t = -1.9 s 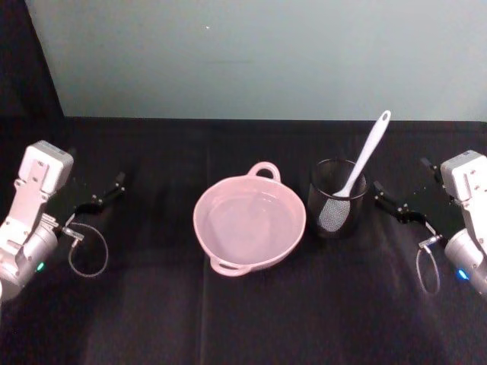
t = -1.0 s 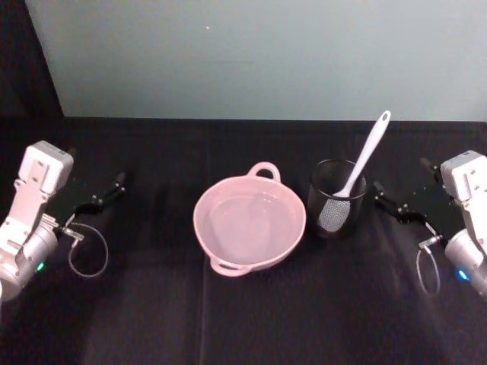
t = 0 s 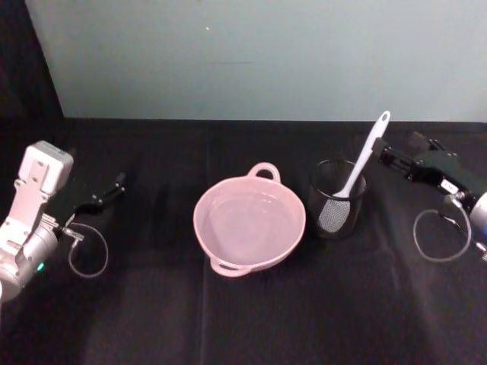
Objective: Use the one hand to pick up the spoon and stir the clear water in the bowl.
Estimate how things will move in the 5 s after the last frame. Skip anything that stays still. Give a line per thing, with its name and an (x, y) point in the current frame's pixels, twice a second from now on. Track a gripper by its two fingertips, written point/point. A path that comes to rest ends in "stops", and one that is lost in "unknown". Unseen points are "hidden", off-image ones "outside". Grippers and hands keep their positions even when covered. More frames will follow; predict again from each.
white spatula spoon: (355, 173) (355, 173) (355, 173) (355, 173) (355, 170) (356, 166) (361, 128) (338, 94) (285, 109) (245, 150) (240, 162)
robot's right gripper: (375, 145)/(410, 138) (364, 130)/(393, 133) (358, 127)/(387, 130) (361, 127)/(384, 129) (369, 128)/(378, 129) (372, 125)/(377, 125) (368, 84)/(373, 82) (354, 35)/(359, 32) (280, 62)/(285, 58) (237, 119)/(241, 114) (226, 132)/(230, 128)

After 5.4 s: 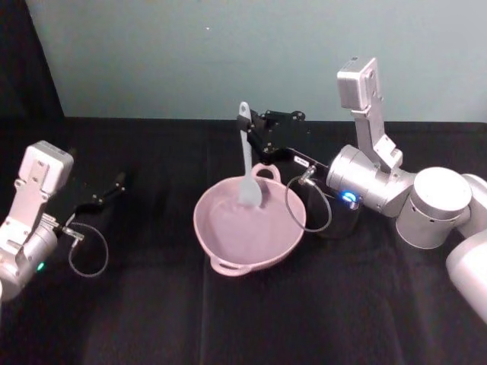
white spatula spoon: (248, 157) (266, 168) (240, 192) (252, 182) (264, 172) (266, 164) (254, 161) (241, 157) (238, 164) (236, 173) (234, 174)
robot's right gripper: (240, 122)/(244, 117) (259, 134)/(263, 129) (236, 157)/(240, 153) (222, 135)/(226, 131) (248, 123)/(253, 119) (268, 143)/(273, 138) (233, 158)/(238, 153) (230, 126)/(235, 122) (264, 113)/(269, 109) (262, 143)/(267, 138) (227, 139)/(232, 135)

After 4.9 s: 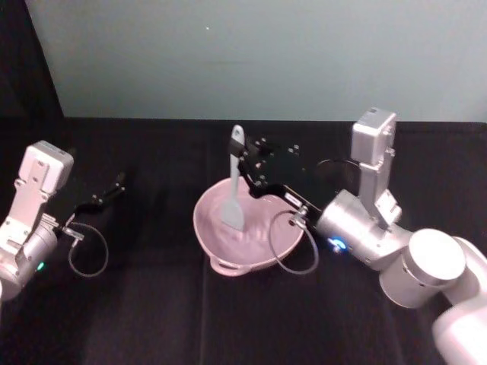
white spatula spoon: (234, 180) (247, 157) (266, 160) (263, 173) (252, 165) (256, 162) (266, 165) (252, 168) (239, 171) (248, 178) (263, 186)
robot's right gripper: (230, 145)/(235, 140) (242, 116)/(247, 112) (265, 121)/(271, 117) (252, 145)/(257, 140) (232, 134)/(238, 130) (252, 119)/(257, 116) (269, 139)/(274, 135) (234, 159)/(239, 155) (226, 140)/(231, 137) (254, 125)/(260, 122) (256, 152)/(260, 147)

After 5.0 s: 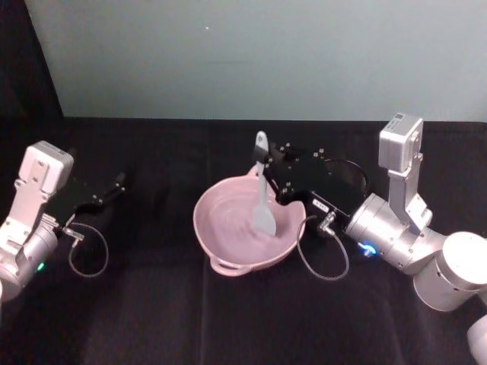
white spatula spoon: (263, 186) (241, 196) (231, 181) (247, 163) (261, 173) (240, 186) (237, 174) (258, 164) (281, 157) (307, 129) (327, 138)
robot's right gripper: (256, 152)/(260, 147) (233, 167)/(237, 162) (218, 144)/(223, 139) (242, 125)/(247, 121) (260, 136)/(265, 132) (230, 160)/(235, 155) (224, 140)/(229, 136) (257, 128)/(263, 124) (279, 119)/(284, 116) (324, 76)/(330, 74) (397, 55)/(402, 54)

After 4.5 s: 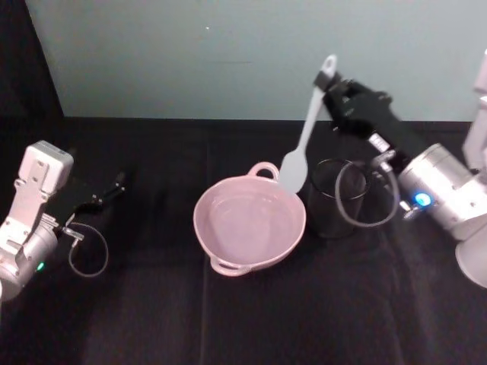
white spatula spoon: (307, 129) (327, 138) (346, 147) (351, 161) (350, 169) (350, 171) (352, 171) stops
robot's right gripper: (324, 76)/(330, 74) (397, 55)/(402, 54) (378, 92)/(382, 92) (368, 118)/(372, 118) (367, 124)/(371, 124) (362, 122)/(373, 122) (354, 122)/(380, 122) (351, 127)/(386, 123) (359, 146)/(401, 130) (378, 160)/(424, 139) (422, 162)/(473, 149)

